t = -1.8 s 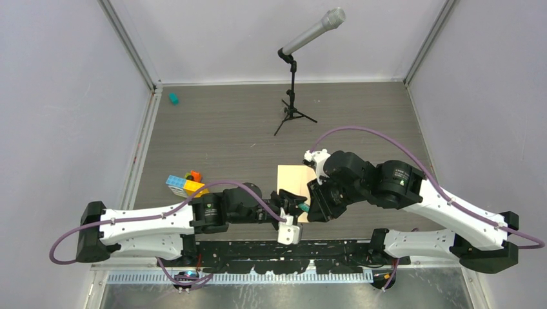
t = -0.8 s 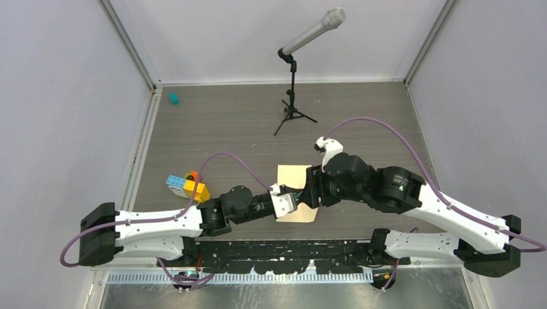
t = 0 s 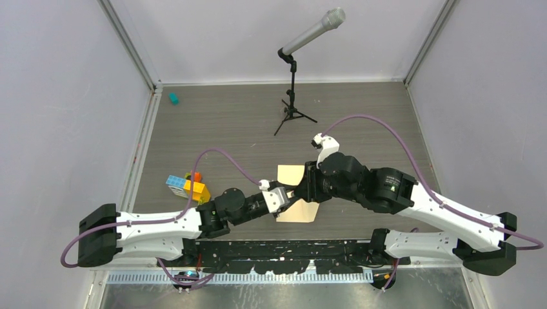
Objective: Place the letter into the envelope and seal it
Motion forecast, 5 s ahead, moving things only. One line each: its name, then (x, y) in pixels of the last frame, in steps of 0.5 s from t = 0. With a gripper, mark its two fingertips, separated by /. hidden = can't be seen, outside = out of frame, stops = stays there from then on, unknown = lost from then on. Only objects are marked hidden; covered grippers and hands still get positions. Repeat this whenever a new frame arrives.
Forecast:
green and white glue stick: (297, 194) (308, 182) hidden hidden hidden hidden hidden hidden hidden hidden hidden
robot's left gripper: (303, 188)/(305, 194) (291, 175)/(303, 196) (274, 165)/(287, 173) (288, 173)/(289, 173) (288, 181)/(289, 181) stops
robot's right gripper: (296, 190)/(302, 188) (302, 182)/(308, 181) (312, 174)/(318, 174) (304, 177)/(310, 177) (299, 179)/(304, 179) (297, 180)/(303, 180) (298, 180)/(303, 179) (298, 179)/(303, 179) (297, 181)/(302, 180) stops

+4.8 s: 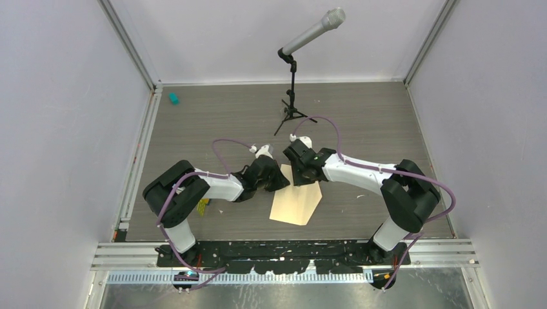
robot's right gripper: (296, 183)/(302, 182) (294, 186)/(299, 185) (293, 187)/(298, 186) (291, 191)/(297, 190) (290, 196)/(295, 194) (288, 200)/(293, 199) (288, 202)/(293, 200) (291, 197)/(296, 196) (292, 191)/(298, 191) (297, 187)/(302, 187) (302, 184)/(307, 184)

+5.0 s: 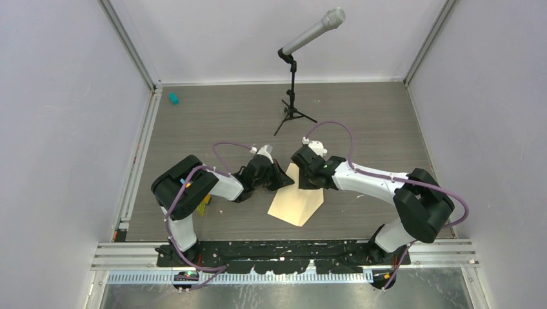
robot's left gripper: (293, 182)/(293, 181) (293, 182)/(293, 181) (293, 181)/(293, 181) (294, 181)/(295, 181) (293, 181)/(293, 181) (284, 186)/(284, 186) (277, 194)/(277, 194) stops
robot's right gripper: (302, 184)/(308, 184) (306, 180)/(311, 180) (305, 180)/(310, 180) (298, 186)/(303, 185) (295, 187)/(300, 187) (294, 188)/(299, 188) (289, 191)/(294, 190) (284, 196)/(290, 194) (281, 200)/(286, 199) stops

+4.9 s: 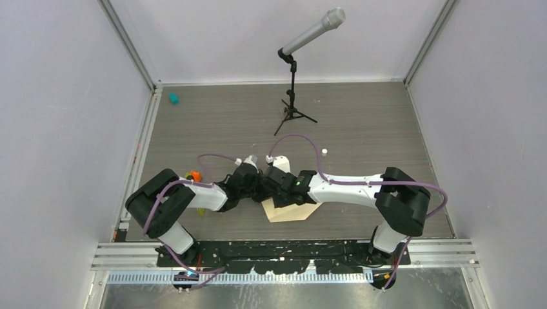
robot's right gripper: (276, 202)/(282, 200) (284, 197)/(289, 196) (290, 194)/(296, 194) (299, 191)/(304, 190) (305, 187)/(310, 187) (300, 189)/(306, 189) (292, 190)/(298, 190) (285, 198)/(290, 197) (286, 198)/(291, 197) (302, 196)/(308, 196) (303, 185)/(308, 185)

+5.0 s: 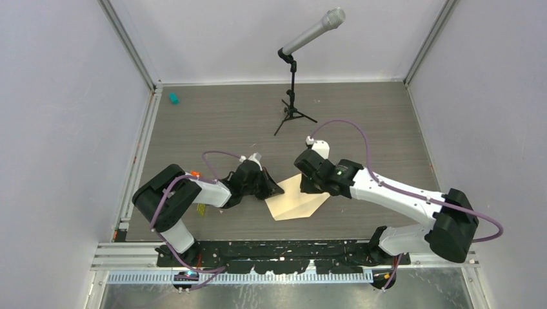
green and white glue stick: hidden hidden (309, 180) (305, 184) (302, 185) (301, 185) (300, 184) (298, 184) (296, 187) (295, 187) hidden
robot's left gripper: (282, 190)/(283, 190) (282, 168)/(291, 168) (296, 175)/(304, 191) (301, 176)/(307, 193) (305, 179)/(309, 191) (305, 183)/(307, 188) (301, 183)/(303, 188) (300, 183)/(303, 188) (299, 180)/(305, 193) (300, 180)/(305, 192) (303, 184)/(304, 187)
robot's right gripper: (303, 186)/(309, 186) (309, 175)/(315, 175) (309, 177)/(314, 176) (303, 183)/(308, 182) (300, 182)/(305, 181) (298, 183)/(303, 182) (294, 180)/(304, 179) (299, 178)/(305, 177) (298, 180)/(303, 180) stops

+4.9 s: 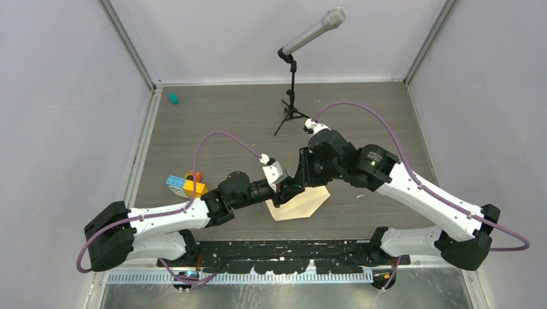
green and white glue stick: hidden (279, 165) hidden (273, 177) (272, 180) (274, 196) (278, 197) (281, 193) (284, 178) stops
robot's left gripper: (302, 182)/(304, 187) (294, 176)/(297, 180) (279, 166)/(283, 168) (274, 177)/(277, 179) (273, 181)/(277, 182) (276, 198)/(280, 200) (283, 199)/(287, 200) (285, 198)/(289, 199) (291, 182)/(295, 183) (290, 176)/(294, 176) (290, 176)/(293, 176)
robot's right gripper: (295, 181)/(301, 180) (301, 177)/(317, 176) (331, 209)/(334, 209) (327, 212)/(328, 212) (325, 205)/(325, 205) (314, 189)/(314, 189) (308, 187)/(308, 187) (302, 188)/(302, 188) (299, 188)/(300, 188) (298, 187)/(298, 187) (294, 183)/(294, 183)

